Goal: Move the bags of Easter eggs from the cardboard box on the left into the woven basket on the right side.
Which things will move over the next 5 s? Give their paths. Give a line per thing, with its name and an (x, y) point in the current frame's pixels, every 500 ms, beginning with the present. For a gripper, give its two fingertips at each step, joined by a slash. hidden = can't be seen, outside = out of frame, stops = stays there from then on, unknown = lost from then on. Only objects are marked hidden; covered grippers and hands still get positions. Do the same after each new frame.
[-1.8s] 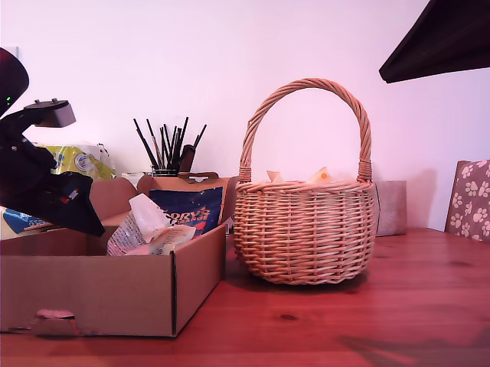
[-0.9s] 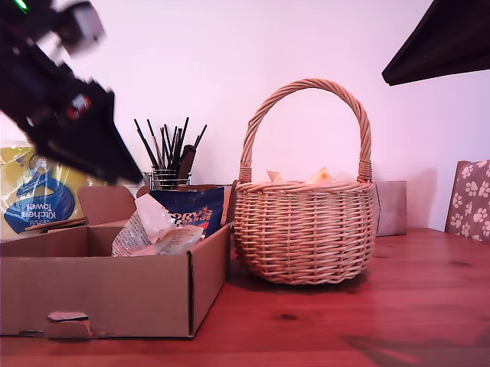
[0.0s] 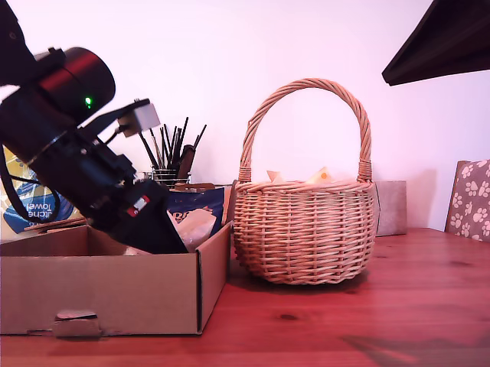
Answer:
white translucent candy bag: (168, 244) (171, 248) (161, 222) (181, 168) (235, 113) (287, 121) (310, 156) (314, 169) stops
robot's left gripper: (158, 252)/(183, 262) (162, 262)/(177, 268) (162, 255)/(167, 257) (172, 154)/(177, 154) (237, 65)/(244, 64) (302, 99)/(309, 99) (289, 145)/(318, 148) (214, 101)/(244, 105) (149, 121)/(169, 134) (155, 149)/(172, 160) (164, 203)/(179, 209)
robot's right gripper: (382, 80)/(383, 80) (382, 79)/(382, 80) (381, 78)/(382, 79) (414, 19)/(415, 20) outside outside outside outside outside outside outside

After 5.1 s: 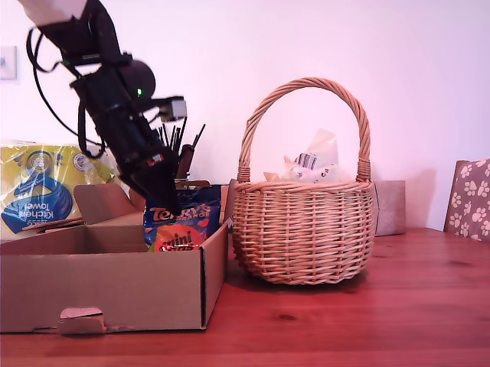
white translucent candy bag: (314, 169) (314, 169) (314, 169) (314, 169) (314, 169) (314, 169) (314, 169) (316, 171) (322, 177) (326, 188) (329, 190)
blue Terry's mini eggs bag: (181, 229) (179, 223) (173, 220) (169, 233) (168, 203) (175, 137) (232, 74) (274, 104) (297, 122) (284, 142) (294, 142)
open cardboard box: (116, 264) (116, 269) (117, 271) (118, 274) (121, 274) stops
robot's left gripper: (164, 212)/(179, 217) (174, 230)/(188, 227) (165, 237)/(181, 234) (161, 267)/(176, 267) (172, 264)/(176, 264) (176, 142)/(179, 140) (252, 91)/(258, 88) (291, 77)/(299, 75) (295, 139)/(303, 139) (279, 160)/(286, 160) (290, 174)/(318, 176)

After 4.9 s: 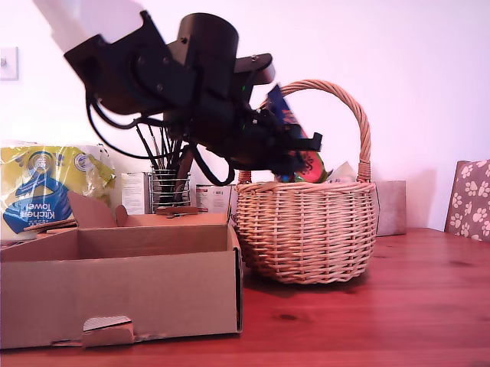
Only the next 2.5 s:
robot's left gripper: (295, 168)/(311, 168) (265, 112)/(310, 108) (198, 95)/(221, 96) (135, 75)/(136, 75) (37, 52)/(39, 52) (19, 40)/(20, 40)

